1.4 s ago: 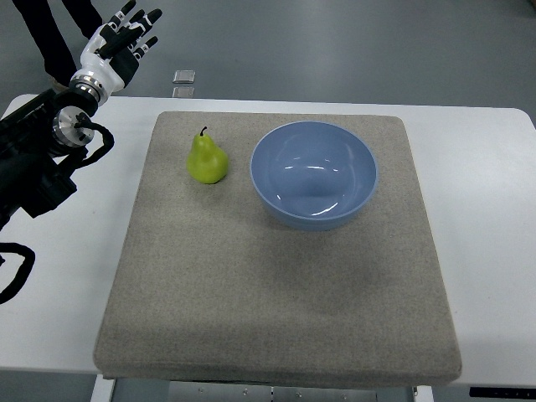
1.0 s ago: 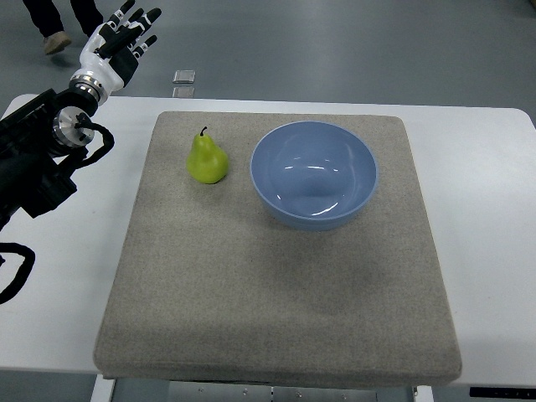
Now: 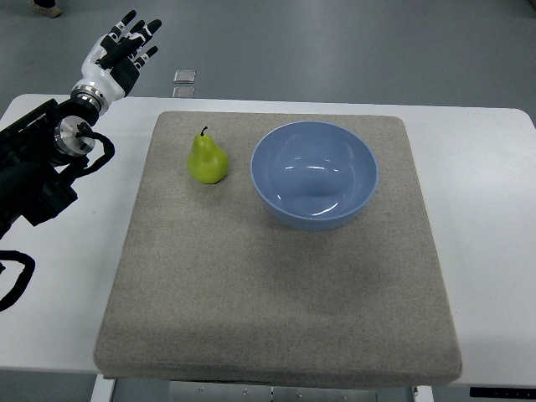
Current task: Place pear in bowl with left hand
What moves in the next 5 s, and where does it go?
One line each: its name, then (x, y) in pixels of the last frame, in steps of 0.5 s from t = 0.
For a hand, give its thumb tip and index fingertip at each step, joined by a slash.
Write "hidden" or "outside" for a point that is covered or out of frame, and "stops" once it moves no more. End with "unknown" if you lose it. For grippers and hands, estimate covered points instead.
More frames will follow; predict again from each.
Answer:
black and white left robot hand: (160, 22)/(135, 12) (175, 49)/(162, 22) (190, 76)/(189, 32) (205, 103)/(216, 42) (191, 134)/(222, 82) (178, 160)/(226, 117) (193, 171)/(240, 129) (192, 182)/(239, 141) (191, 184)/(237, 143) (197, 188)/(236, 153) (203, 186)/(232, 161)

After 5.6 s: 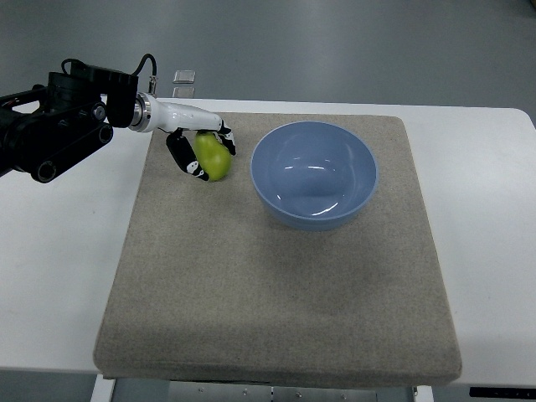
green pear: (212, 155) (224, 109) (253, 75) (306, 105) (316, 141) (321, 157) (318, 158) (296, 182) (311, 181) (310, 183) (308, 185)
black and white left robot hand: (207, 179)/(234, 154) (221, 136)/(248, 106) (250, 105)/(279, 71) (300, 135)/(332, 103) (311, 168)/(342, 139) (314, 184)/(345, 157) (316, 180)/(350, 146) (304, 173)/(353, 116) (282, 106)/(312, 43) (235, 62)/(230, 24) (187, 17)/(149, 4)

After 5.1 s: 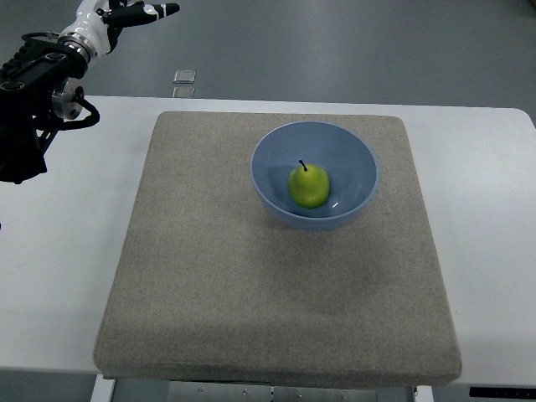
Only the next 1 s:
black and white left robot hand: (178, 8)/(132, 0) (172, 11)/(135, 0) (167, 14)/(138, 0)

